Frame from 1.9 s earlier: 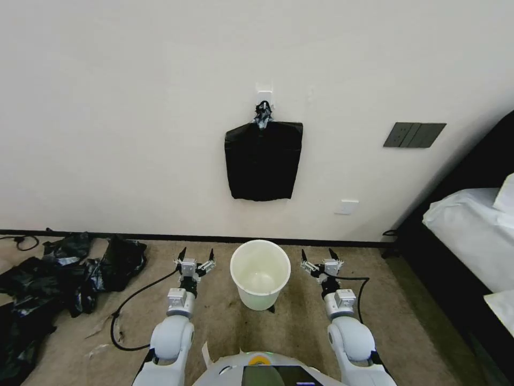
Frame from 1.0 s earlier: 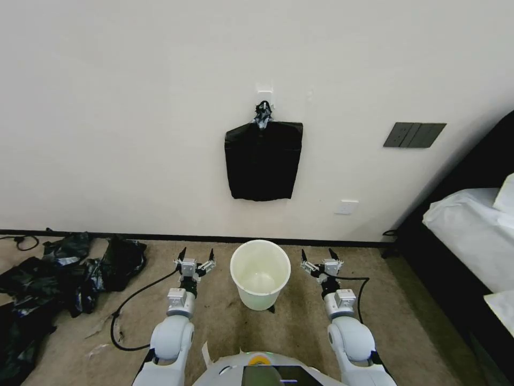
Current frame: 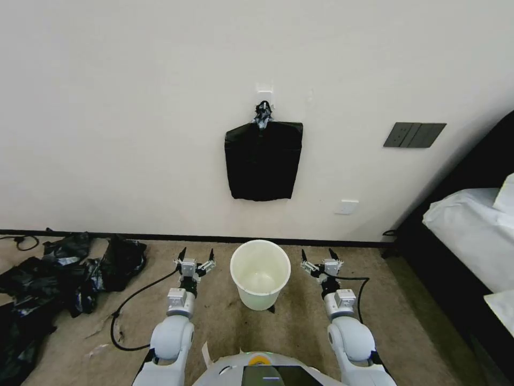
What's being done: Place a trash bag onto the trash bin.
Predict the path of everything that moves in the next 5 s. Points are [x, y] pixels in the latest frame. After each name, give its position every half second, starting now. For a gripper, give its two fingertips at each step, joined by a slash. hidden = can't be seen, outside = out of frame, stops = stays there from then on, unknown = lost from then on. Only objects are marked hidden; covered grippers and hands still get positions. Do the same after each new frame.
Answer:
robot's left gripper: [186, 248]/[213, 249] [186, 247]/[213, 248] [187, 233]/[218, 235] [179, 236]/[209, 236] [174, 238]/[205, 239] [170, 241]/[202, 241] [171, 241]/[203, 241] [171, 240]/[202, 240] [171, 240]/[202, 239] stops
robot's right gripper: [330, 249]/[304, 250] [330, 247]/[303, 248] [346, 234]/[313, 232] [326, 232]/[297, 231] [286, 205]/[264, 204] [276, 172]/[261, 164] [269, 146]/[259, 130] [267, 131]/[258, 112] [264, 123]/[257, 108] [262, 118]/[260, 114] [262, 119]/[262, 118]

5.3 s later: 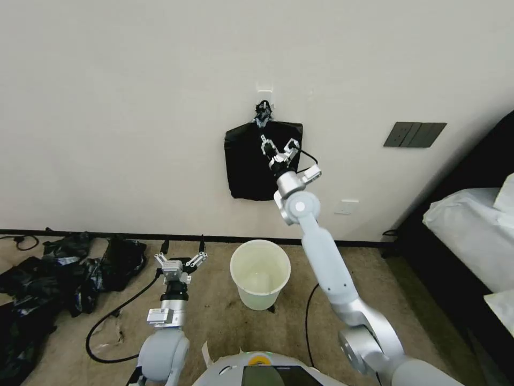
robot's right gripper: [260, 130]/[260, 130] [261, 130]/[260, 127] [266, 127]/[259, 111] [270, 132]/[261, 113] [265, 128]/[256, 109] [263, 122]/[256, 106] [261, 116]/[259, 111] [260, 115]/[260, 115] [260, 126]/[260, 126] [257, 154]/[257, 154] [253, 177]/[253, 177]

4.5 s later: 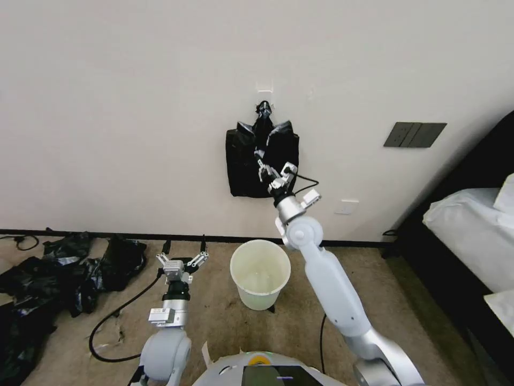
robot's left gripper: [171, 236]/[204, 235] [173, 235]/[205, 235] [174, 235]/[207, 235] [175, 234]/[207, 234] [176, 234]/[208, 234] [176, 235]/[208, 235] [177, 219]/[210, 222] [192, 191]/[226, 203] [192, 193]/[225, 203] [189, 196]/[222, 203] [190, 201]/[222, 208]
robot's right gripper: [257, 154]/[257, 154] [253, 177]/[253, 177] [249, 198]/[249, 198] [247, 219]/[247, 219] [247, 231]/[247, 231] [246, 236]/[246, 236] [253, 210]/[253, 210] [263, 202]/[263, 202] [271, 206]/[264, 208] [292, 225]/[271, 230] [287, 185]/[259, 197]

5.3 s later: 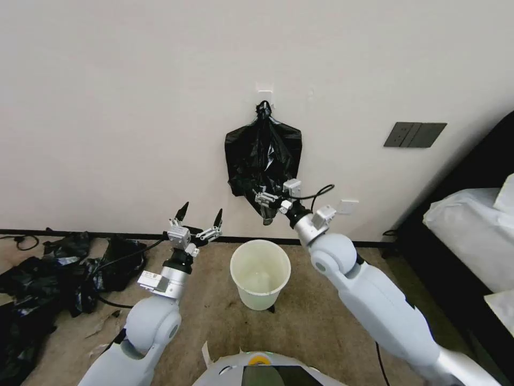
robot's left gripper: [189, 203]/[221, 209] [188, 202]/[221, 208] [189, 201]/[222, 208] [189, 200]/[222, 207] [188, 201]/[222, 207] [187, 200]/[221, 207] [187, 199]/[221, 205] [187, 198]/[220, 204] [188, 198]/[222, 204] [206, 176]/[239, 188] [240, 162]/[264, 188]
robot's right gripper: [275, 172]/[251, 182] [275, 176]/[256, 180] [282, 176]/[266, 179] [284, 175]/[271, 177] [281, 175]/[274, 176] [280, 176]/[269, 179] [279, 177]/[270, 179] [282, 175]/[278, 177] [283, 168]/[283, 168] [282, 163]/[282, 163] [283, 160]/[283, 160]

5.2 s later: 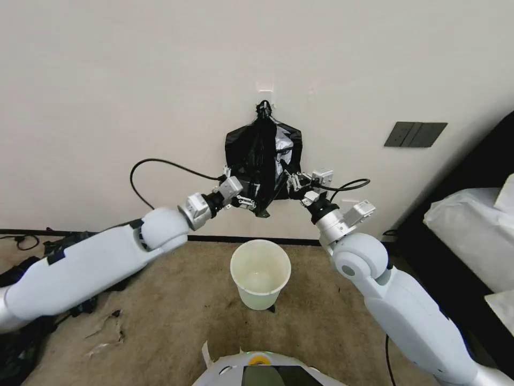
black trash bag: [264, 163] [266, 163] [265, 163] [264, 162] [263, 164] [262, 177] [263, 197] [266, 227] [268, 240] [266, 251] [265, 261]
robot's left gripper: [246, 165]/[265, 192] [256, 174]/[268, 194] [256, 178]/[260, 184] [254, 170]/[254, 170] [241, 169]/[241, 169] [235, 167]/[236, 167] [236, 192]/[236, 192] [250, 216]/[250, 216] [249, 233]/[250, 233] [238, 241]/[238, 241] [240, 250]/[241, 250]
robot's right gripper: [283, 160]/[283, 160] [289, 160]/[289, 160] [289, 160]/[288, 160] [290, 165]/[290, 165] [295, 173]/[295, 173] [298, 175]/[298, 175] [294, 196]/[293, 196] [293, 222]/[293, 222] [290, 244]/[290, 244] [277, 258]/[277, 258] [296, 266]/[296, 266]

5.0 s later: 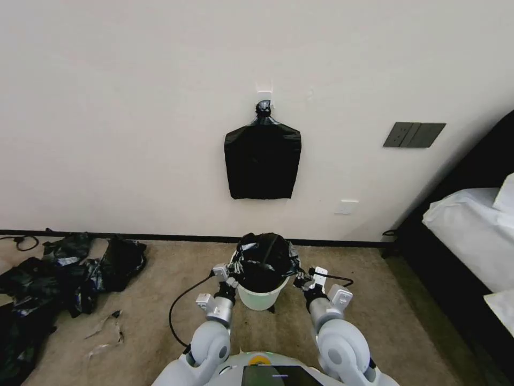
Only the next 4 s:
black trash bag: [265, 261] [263, 266] [261, 273] [260, 279] stops
robot's left gripper: [240, 250]/[241, 250] [233, 269]/[233, 269] [229, 278]/[229, 278] [227, 283]/[227, 283] [227, 280]/[232, 280] [215, 284]/[234, 284] [208, 283]/[232, 286] [197, 274]/[224, 280] [174, 265]/[204, 266]
robot's right gripper: [296, 266]/[296, 266] [297, 281]/[297, 281] [293, 290]/[293, 290] [290, 292]/[290, 292] [287, 287]/[286, 287] [300, 293]/[284, 292] [310, 292]/[283, 294] [309, 280]/[281, 289] [306, 238]/[283, 248]

